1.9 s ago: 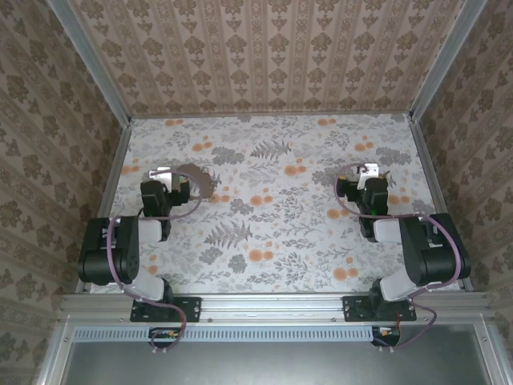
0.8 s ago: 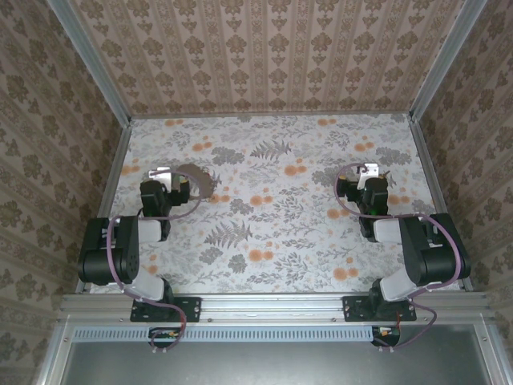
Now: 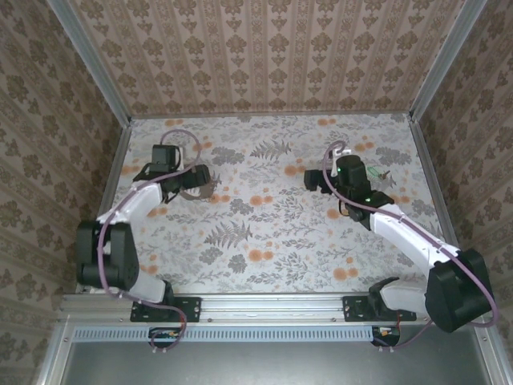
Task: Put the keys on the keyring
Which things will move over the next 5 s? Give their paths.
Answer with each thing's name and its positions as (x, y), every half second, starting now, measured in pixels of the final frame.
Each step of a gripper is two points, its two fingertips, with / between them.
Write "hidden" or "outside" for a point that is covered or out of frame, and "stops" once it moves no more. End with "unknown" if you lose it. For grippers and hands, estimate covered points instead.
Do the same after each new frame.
metal keyring plate with tagged keys: (194, 181) (194, 181) (196, 182) (217, 195) (239, 208) (244, 210) stops
robot's left gripper: (179, 180)/(204, 174) (193, 186)/(215, 180) (198, 191)/(221, 184) (228, 202)/(248, 195) (241, 207)/(260, 200) (221, 204)/(240, 201) stops
robot's right gripper: (311, 171)/(339, 170) (295, 178)/(321, 173) (300, 166)/(327, 161) (308, 169)/(336, 165) (303, 191)/(325, 186) (280, 224)/(288, 221) (261, 213)/(273, 209) (260, 216)/(272, 210) (258, 215)/(267, 211) (258, 218)/(264, 214) (261, 218)/(264, 217)

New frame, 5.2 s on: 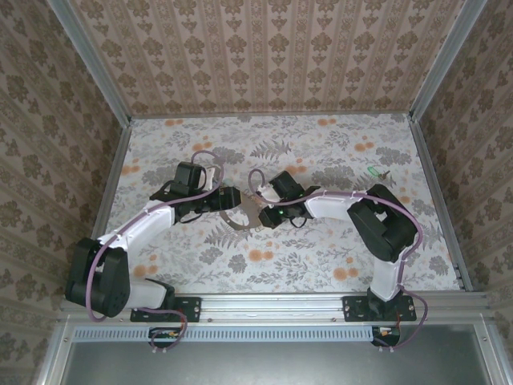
metal keyring plate with tagged keys: (241, 212) (241, 212) (241, 212) (241, 212) (241, 212) (242, 211) (245, 214) (257, 232) (256, 229) (257, 234) (260, 235)
robot's left gripper: (221, 202)/(239, 199) (221, 202)/(239, 199) (221, 203)/(239, 199) (220, 203)/(239, 200) (219, 203)/(238, 200) (217, 203)/(235, 199) (217, 198)/(233, 197) (230, 190)/(234, 195) (247, 202)/(250, 211) (258, 202)/(260, 210) (261, 207)/(261, 207)
robot's right gripper: (261, 220)/(264, 219) (263, 224)/(266, 222) (261, 223)/(265, 220) (261, 223)/(264, 220) (261, 223)/(264, 221) (262, 224)/(263, 223) (261, 215)/(261, 215) (261, 204)/(261, 203) (261, 207)/(261, 207) stops

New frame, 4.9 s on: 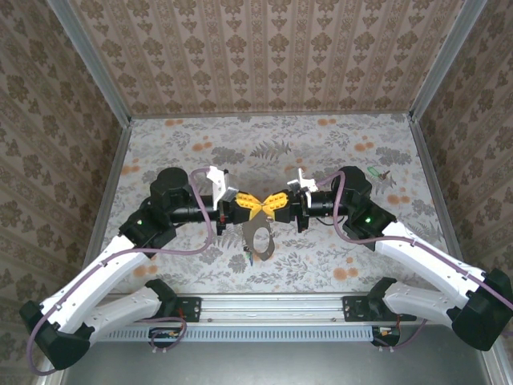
metal keyring plate with tagged keys: (258, 236) (267, 231) (267, 232) (268, 234) (263, 238) (266, 237) (276, 237) (267, 237) (269, 241) (266, 245) (267, 233)
robot's left gripper: (261, 207)/(261, 207) (260, 211)/(260, 211) (263, 214)/(263, 214) (265, 213)/(265, 213) (265, 217)/(265, 217) (264, 213)/(264, 219) (255, 203)/(256, 216) (258, 205)/(257, 216) (264, 209)/(264, 219) (268, 209)/(268, 209) (266, 201)/(266, 201)
robot's right gripper: (262, 209)/(262, 208) (263, 212)/(264, 202) (277, 211)/(281, 201) (274, 217)/(276, 207) (266, 220)/(268, 212) (269, 216)/(269, 215) (272, 213)/(272, 213) (272, 213)/(272, 213) (269, 213)/(269, 213) (269, 211)/(271, 200) (283, 192)/(288, 180)

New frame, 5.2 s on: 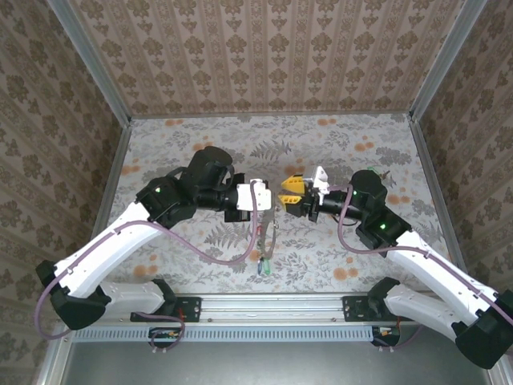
metal keyring plate with tagged keys: (268, 229) (269, 229) (269, 223) (262, 219) (267, 215) (269, 217) (270, 220) stops
robot's left gripper: (267, 202)/(267, 202) (266, 207)/(266, 207) (264, 205)/(264, 207) (255, 189)/(256, 198) (260, 190)/(260, 200) (265, 193)/(264, 202) (270, 194)/(269, 200) (270, 195)/(270, 195) (270, 206)/(270, 206) (263, 199)/(264, 208) (264, 190)/(264, 199)
robot's right gripper: (278, 197)/(281, 186) (269, 211)/(270, 204) (268, 206)/(268, 205) (270, 196)/(270, 196) (271, 193)/(271, 193) (270, 196)/(270, 195) (271, 197)/(271, 196) (270, 197)/(272, 190) (269, 209)/(270, 204) (273, 210)/(273, 209) (273, 205)/(273, 204)

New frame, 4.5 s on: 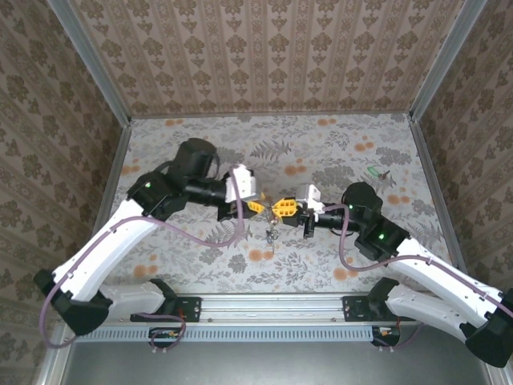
metal keyring plate with tagged keys: (271, 224) (271, 224) (270, 224) (267, 228) (270, 226) (273, 224) (274, 224) (270, 226) (266, 227) (263, 227) (260, 227)
robot's left gripper: (264, 199)/(264, 208) (264, 190)/(264, 199) (269, 194)/(268, 203) (271, 200)/(271, 200) (270, 204)/(270, 204) (269, 203)/(269, 205) (273, 204)/(273, 204) (268, 208)/(268, 208) (260, 212)/(260, 212) (259, 209)/(259, 209) (258, 205)/(258, 205)
robot's right gripper: (272, 210)/(273, 209) (273, 205)/(274, 204) (273, 202)/(273, 202) (273, 201)/(273, 201) (275, 203)/(277, 197) (275, 203)/(275, 202) (276, 205)/(276, 204) (281, 200)/(289, 183) (341, 149)/(360, 150) (369, 163)/(383, 166) (375, 161)/(388, 163)

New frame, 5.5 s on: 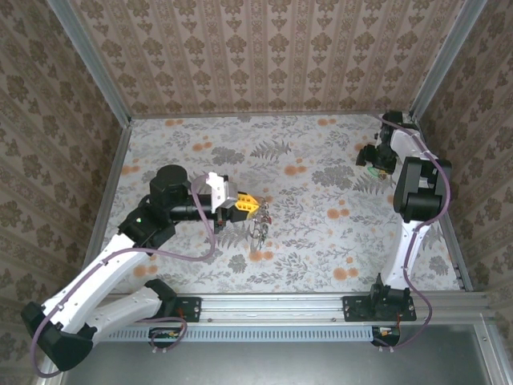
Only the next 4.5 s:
metal keyring plate with tagged keys: (260, 225) (261, 227) (259, 228) (261, 231) stops
key with green tag: (378, 173) (378, 173) (378, 173) (377, 174) (376, 173) (361, 173) stops
robot's left gripper: (258, 206)/(258, 206) (256, 208)/(256, 208) (254, 209)/(254, 209) (254, 211)/(254, 211) (254, 211)/(254, 211) (251, 213)/(251, 213) (253, 216)/(253, 216) stops
robot's right gripper: (362, 166)/(380, 171) (365, 158)/(385, 168) (360, 159)/(380, 168) (357, 161)/(377, 171) (356, 160)/(374, 172) (336, 161)/(358, 172) (340, 165)/(362, 171) (354, 167)/(372, 172) (359, 168)/(372, 172) (360, 174)/(368, 176)

